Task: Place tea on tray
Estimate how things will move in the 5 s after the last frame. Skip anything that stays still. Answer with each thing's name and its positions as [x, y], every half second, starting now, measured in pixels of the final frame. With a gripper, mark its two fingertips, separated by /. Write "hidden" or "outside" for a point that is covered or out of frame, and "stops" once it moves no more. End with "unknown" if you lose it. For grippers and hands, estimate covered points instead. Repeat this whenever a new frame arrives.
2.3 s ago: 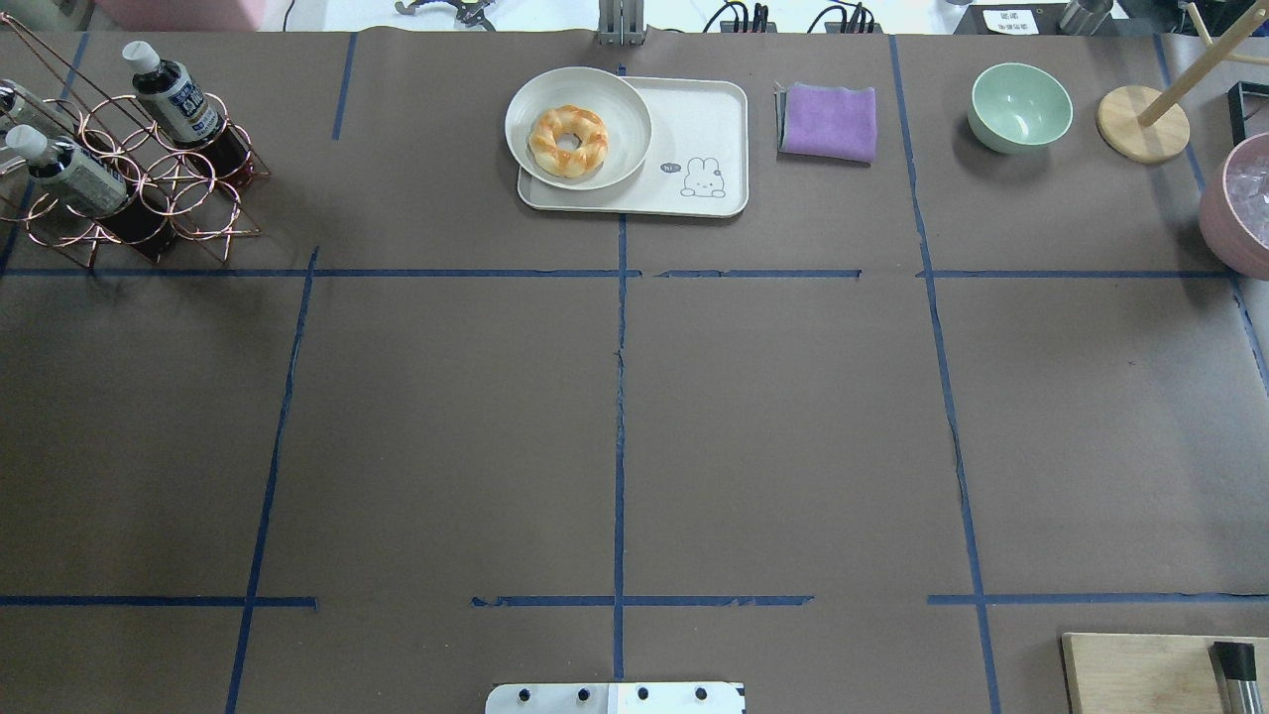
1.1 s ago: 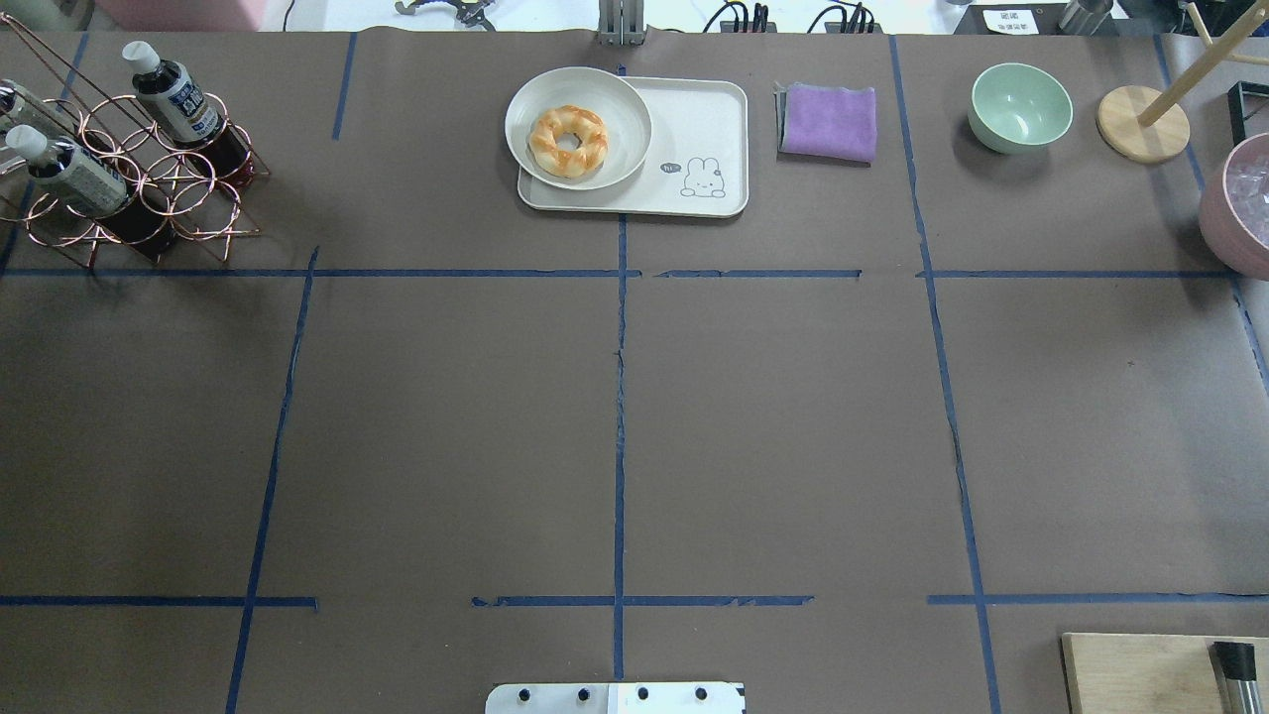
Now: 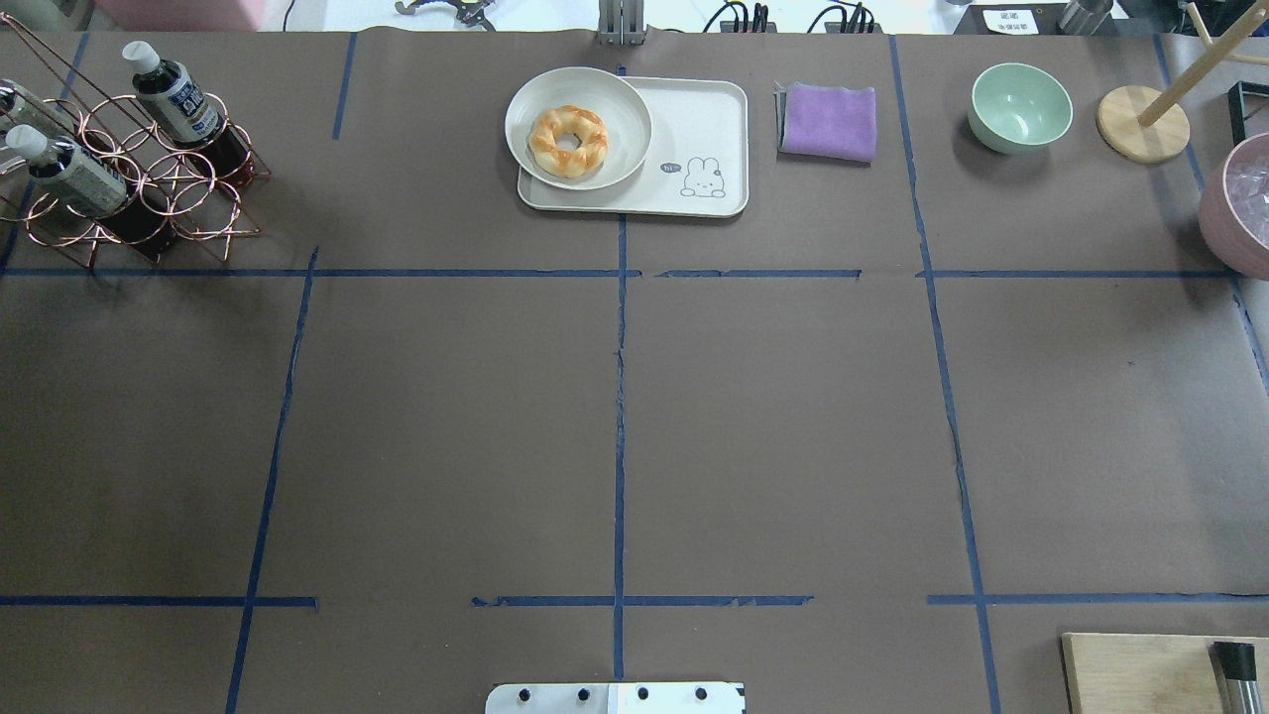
robot's left gripper: outside outside outside/[23, 167] outside/[17, 121] outside/[37, 120] outside/[57, 131] outside/[67, 141] [3, 139]/[68, 143] [8, 140]/[66, 143] [29, 136]/[62, 137] [33, 122]/[62, 124]

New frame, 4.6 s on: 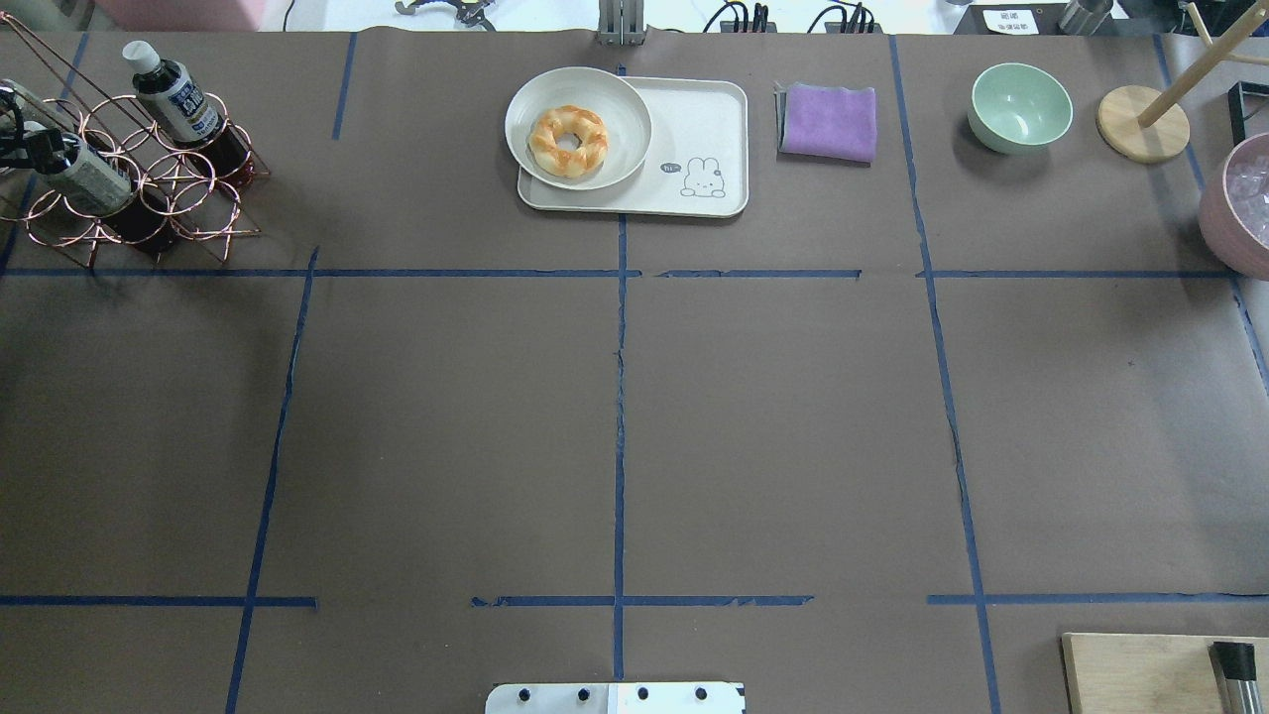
dark tea bottle with white cap: [99, 190] [90, 176] [68, 155] [30, 139] [24, 167] [171, 217] [377, 273] [534, 293] [598, 305] [617, 316] [623, 325]
robot's left gripper: [32, 134]/[62, 136] [32, 119]/[61, 121] outside/[8, 86] outside outside [69, 121]/[107, 121] [335, 207]/[373, 208] [501, 230]/[536, 230] [575, 247]/[608, 247] [591, 268]/[622, 268] [596, 275]/[628, 275]

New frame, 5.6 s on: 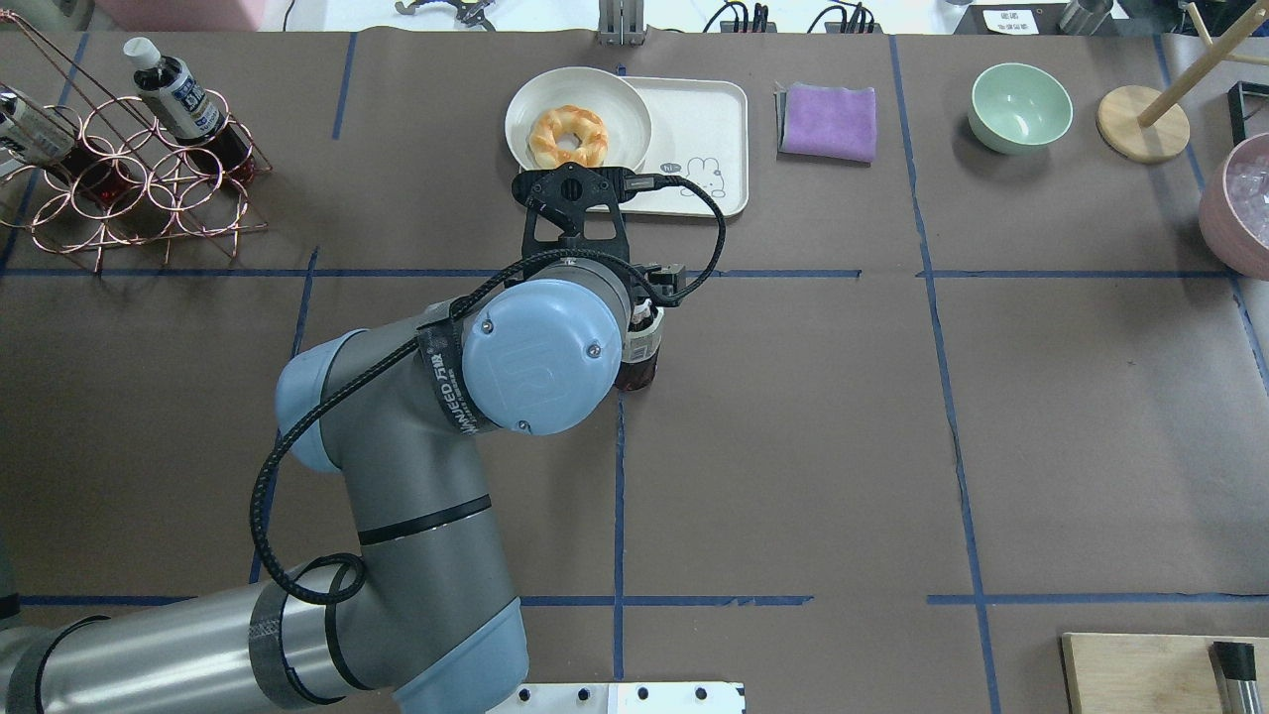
robot's left gripper: [566, 276]/[650, 275] [546, 256]/[642, 252] [359, 230]/[458, 232] [160, 269]/[259, 289] [21, 293]/[123, 316] outside/[27, 305] outside outside outside stops
robot's right gripper: outside outside outside outside [1079, 142]/[1166, 154] [821, 189]/[920, 202] [664, 248]/[762, 260] [609, 291]/[702, 298] [585, 295]/[673, 300] [591, 298]/[660, 301] [598, 300]/[660, 302]

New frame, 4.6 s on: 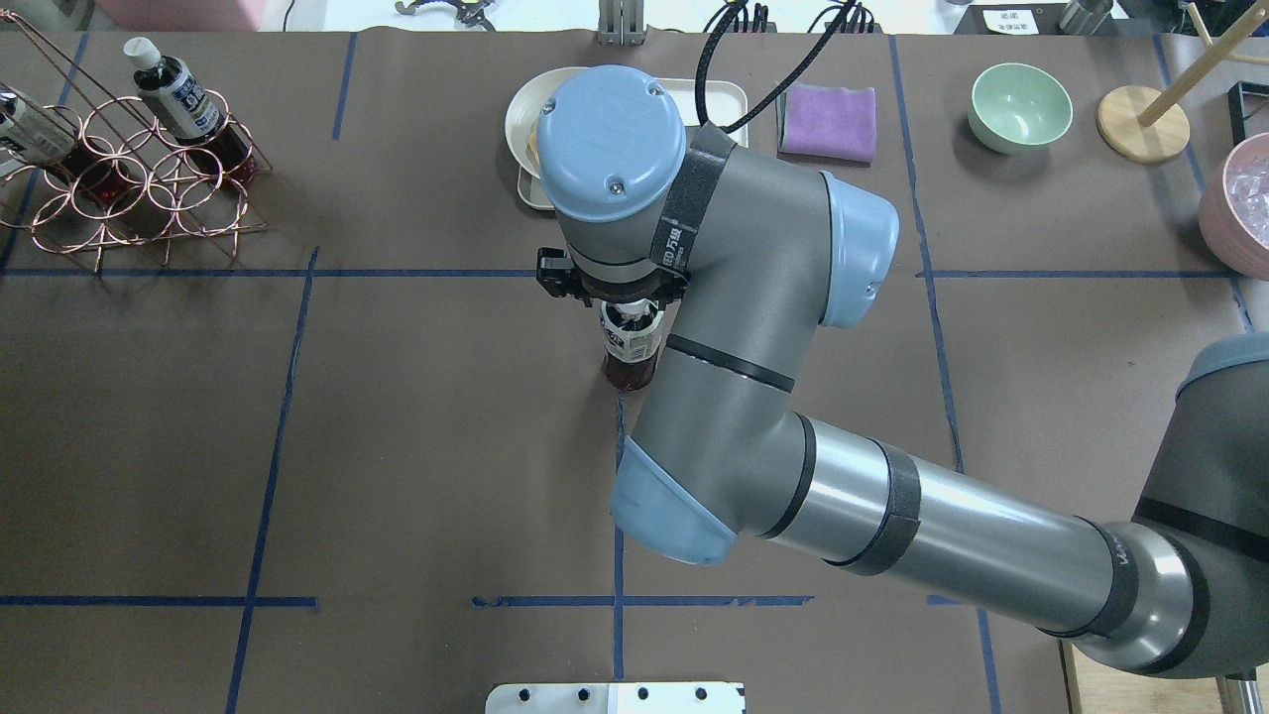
dark tea bottle with white cap: [631, 335] [631, 335] [636, 318] [653, 260] [668, 190] [687, 108] [710, 87] [713, 97] [708, 103] stops
robot's right gripper: [593, 299]/[660, 302] [599, 300]/[659, 302] [615, 301]/[646, 302] [630, 236]/[663, 237] [656, 147]/[688, 147] [684, 59]/[714, 58] [708, 43]/[737, 42] [712, 52]/[740, 52] [703, 55]/[730, 55] [686, 53]/[743, 51] [685, 30]/[764, 30]

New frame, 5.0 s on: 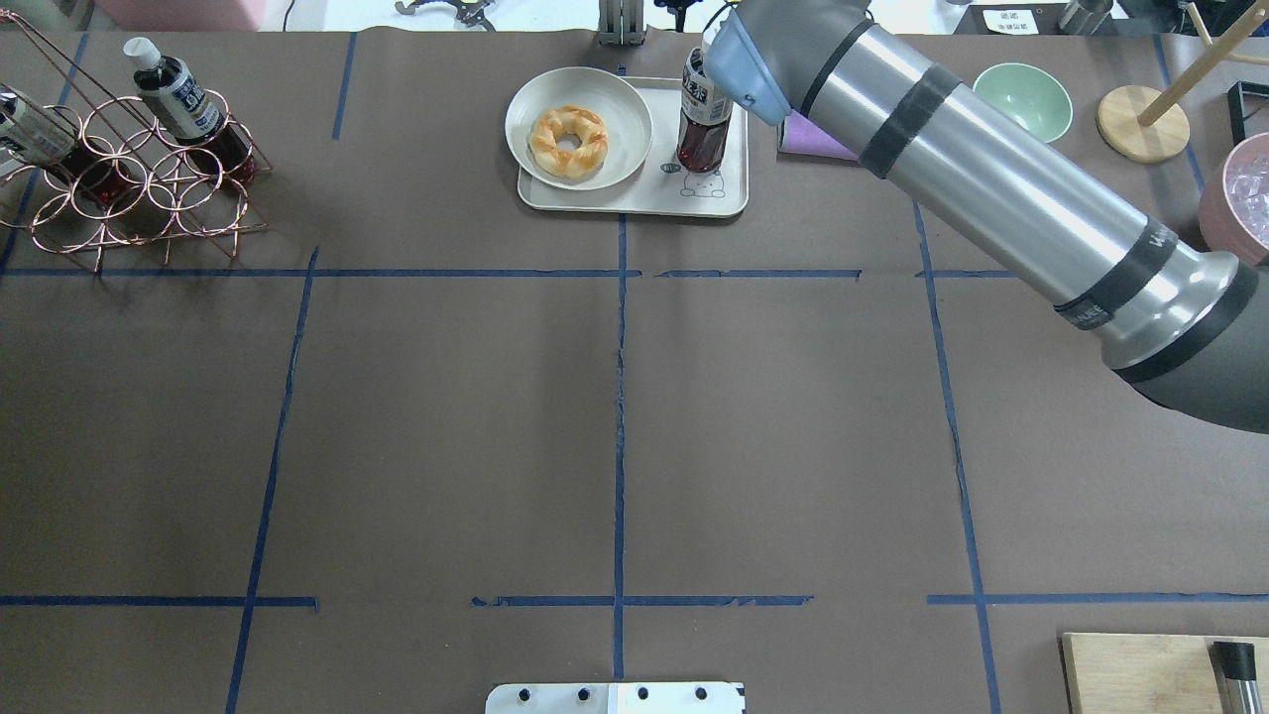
robot's right gripper: [685, 30]/[764, 30] [789, 90]/[874, 88] [1040, 184]/[1120, 163] outside outside outside outside outside outside stops

